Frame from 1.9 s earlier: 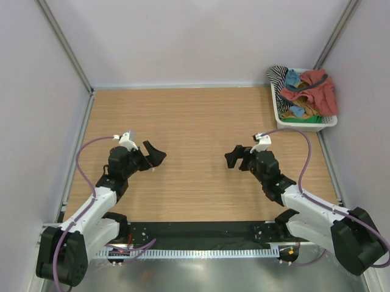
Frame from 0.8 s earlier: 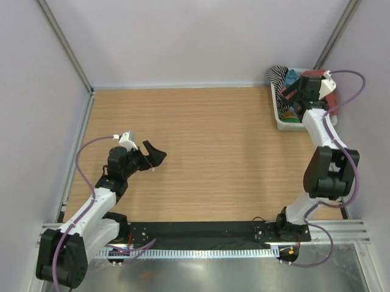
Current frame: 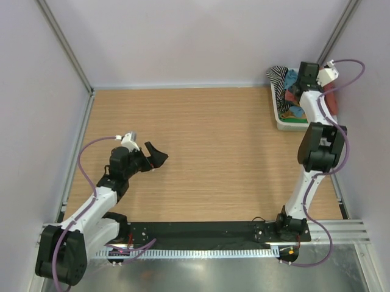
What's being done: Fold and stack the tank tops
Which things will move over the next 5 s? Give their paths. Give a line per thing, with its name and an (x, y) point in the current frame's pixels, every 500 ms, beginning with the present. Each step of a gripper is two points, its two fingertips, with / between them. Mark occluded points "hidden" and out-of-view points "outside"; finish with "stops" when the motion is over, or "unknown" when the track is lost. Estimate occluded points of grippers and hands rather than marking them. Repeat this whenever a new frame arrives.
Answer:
red tank top with navy trim: (313, 91) (235, 94) (221, 154) (216, 175) (216, 175) (216, 175) (216, 175) (216, 175) (214, 169) (211, 154) (210, 158)
robot's left gripper: (152, 158)/(167, 155) (152, 158)/(167, 155) (150, 158)/(165, 154) (150, 159)/(165, 155) (151, 161)/(167, 157) (155, 162)/(171, 159) (156, 161)/(172, 159) (156, 161)/(173, 159) (156, 161)/(173, 160) (160, 151)/(176, 152) (169, 146)/(185, 146)
robot's right gripper: (301, 88)/(301, 88) (257, 43)/(257, 43) (231, 112)/(246, 114) (233, 142)/(249, 145) (237, 147)/(237, 147) (237, 107)/(243, 107) (227, 146)/(245, 143) (232, 151)/(243, 148) (227, 139)/(227, 139) (238, 97)/(238, 97) (231, 108)/(231, 108)

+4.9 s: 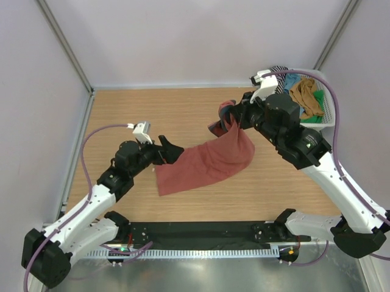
red tank top with navy trim: (210, 158) (210, 158) (209, 158) (190, 121) (182, 116) (168, 118) (208, 126) (231, 129) (205, 138) (186, 151) (180, 152)
robot's left gripper: (167, 148)/(183, 148) (197, 142)/(214, 143) (219, 127)/(219, 127) (186, 74)/(186, 74) (112, 70)/(113, 70) (139, 66)/(139, 66) (136, 65)/(136, 65) (176, 57)/(177, 57) (131, 142)/(131, 142) (104, 155)/(109, 142) (121, 149)/(132, 134)
robot's right gripper: (232, 108)/(232, 108) (229, 109)/(229, 109) (234, 110)/(234, 110) (226, 82)/(226, 82) (226, 75)/(226, 75) (208, 79)/(208, 79) (256, 92)/(256, 92) (249, 44)/(249, 44) (180, 97)/(194, 101) (226, 126)/(238, 126) (249, 159)/(259, 161)

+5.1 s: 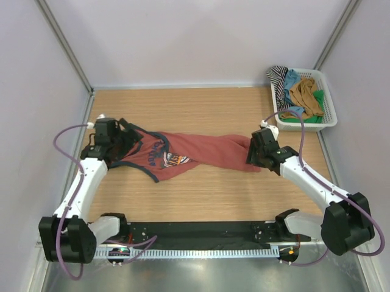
red tank top with navy trim: (180, 152) (180, 152) (180, 152) (180, 152) (180, 152) (181, 145) (187, 136) (190, 145) (195, 135) (195, 148) (194, 163)
robot's left gripper: (129, 149)/(142, 136) (154, 157)/(167, 148) (158, 154)/(167, 149) (162, 153)/(170, 148) (168, 150)/(168, 150) (162, 129)/(163, 129) (138, 104)/(138, 104) (94, 117)/(94, 117) (135, 78)/(135, 78) (95, 91)/(95, 91) (97, 88)/(97, 88)
robot's right gripper: (250, 160)/(260, 162) (255, 166)/(264, 169) (258, 166)/(258, 166) (258, 164)/(258, 164) (259, 162)/(259, 162) (262, 135)/(262, 135) (267, 101)/(267, 101) (294, 113)/(294, 113) (264, 76)/(264, 76) (284, 82)/(284, 82) (290, 86)/(290, 86)

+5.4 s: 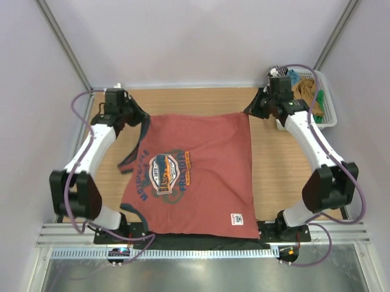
red tank top with navy trim: (194, 176) (198, 156) (200, 151) stops
robot's left gripper: (149, 115)/(149, 115) (155, 103)/(163, 94) (145, 109)/(159, 96) (147, 123)/(161, 113) (153, 124)/(164, 116) (157, 107)/(158, 106) (159, 102)/(162, 98) (128, 107)/(141, 93) (119, 147)/(130, 133) (126, 154)/(134, 144) (130, 154)/(131, 153)
robot's right gripper: (246, 110)/(246, 110) (237, 84)/(249, 92) (251, 103)/(261, 109) (266, 154)/(276, 160) (266, 170)/(274, 177) (266, 178)/(270, 181) (270, 180)/(270, 180) (271, 181)/(271, 181) (270, 179)/(270, 180) stops

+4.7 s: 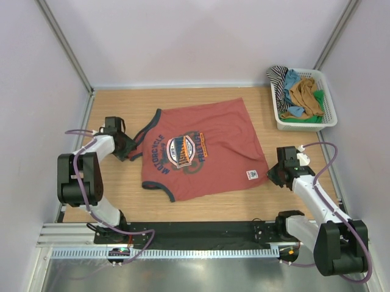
red tank top with navy trim: (200, 151) (200, 150) (199, 150) (199, 150) (199, 150) (199, 150) (199, 150) (200, 145) stops
robot's left gripper: (128, 157)/(135, 149) (125, 149)/(125, 148) (105, 132)/(114, 118) (123, 156)/(134, 143) (136, 170)/(149, 159) (139, 177)/(152, 167) (140, 172)/(152, 161) (149, 143)/(156, 135) (143, 142)/(155, 133) (133, 154)/(146, 144) (144, 164)/(155, 154)
robot's right gripper: (270, 177)/(270, 177) (271, 177)/(271, 177) (273, 176)/(273, 176) (273, 177)/(273, 178) (264, 170)/(273, 177) (256, 161)/(266, 167) (257, 150)/(266, 155) (258, 152)/(258, 152) (267, 144)/(267, 144) (261, 145)/(268, 150) (249, 156)/(258, 162)

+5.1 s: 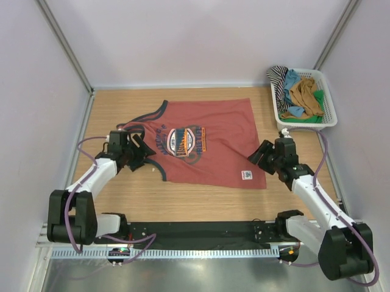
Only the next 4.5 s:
robot's left gripper: (144, 163)/(154, 152) (134, 160)/(143, 148) (129, 163)/(135, 149) (127, 166)/(132, 152) (133, 165)/(140, 152) (143, 163)/(151, 154) (146, 162)/(154, 156) (149, 159)/(150, 159) (123, 150)/(128, 148) (106, 159)/(116, 154)
robot's right gripper: (248, 158)/(258, 164) (195, 171)/(206, 169) (170, 179)/(179, 171) (164, 180)/(172, 171) (169, 174)/(169, 174) (171, 146)/(171, 146) (170, 145)/(170, 145) (172, 147)/(172, 147) (176, 150)/(176, 150) (172, 164)/(172, 164)

